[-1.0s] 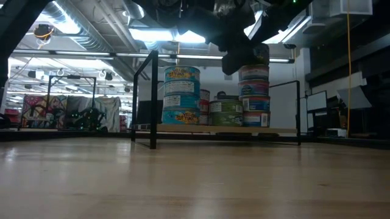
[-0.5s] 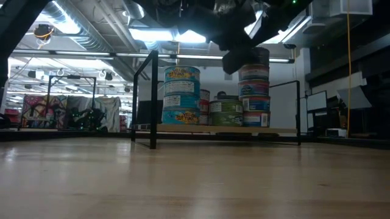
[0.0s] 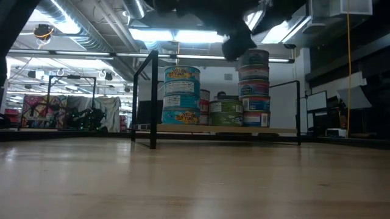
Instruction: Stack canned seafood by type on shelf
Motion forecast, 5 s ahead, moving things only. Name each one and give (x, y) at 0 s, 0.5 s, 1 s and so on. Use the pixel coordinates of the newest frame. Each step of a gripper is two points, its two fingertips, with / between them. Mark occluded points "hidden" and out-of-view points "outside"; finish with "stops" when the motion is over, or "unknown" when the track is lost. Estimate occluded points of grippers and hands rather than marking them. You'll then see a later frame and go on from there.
robot's left gripper: (252, 34)/(256, 48) (217, 9)/(218, 12) (143, 25)/(143, 25) (114, 51)/(114, 51) (104, 47)/(104, 46) (95, 48)/(95, 48) (93, 56)/(93, 55) (94, 56)/(93, 56) (94, 56)/(93, 56) (97, 47)/(97, 47) (97, 47)/(96, 47)
robot's right gripper: (252, 35)/(253, 35) (271, 5)/(272, 6) (301, 13)/(301, 18) (313, 37)/(311, 44) (316, 42)/(311, 49) (313, 49)/(306, 56) (309, 57)/(303, 62) (301, 65)/(298, 68) stops

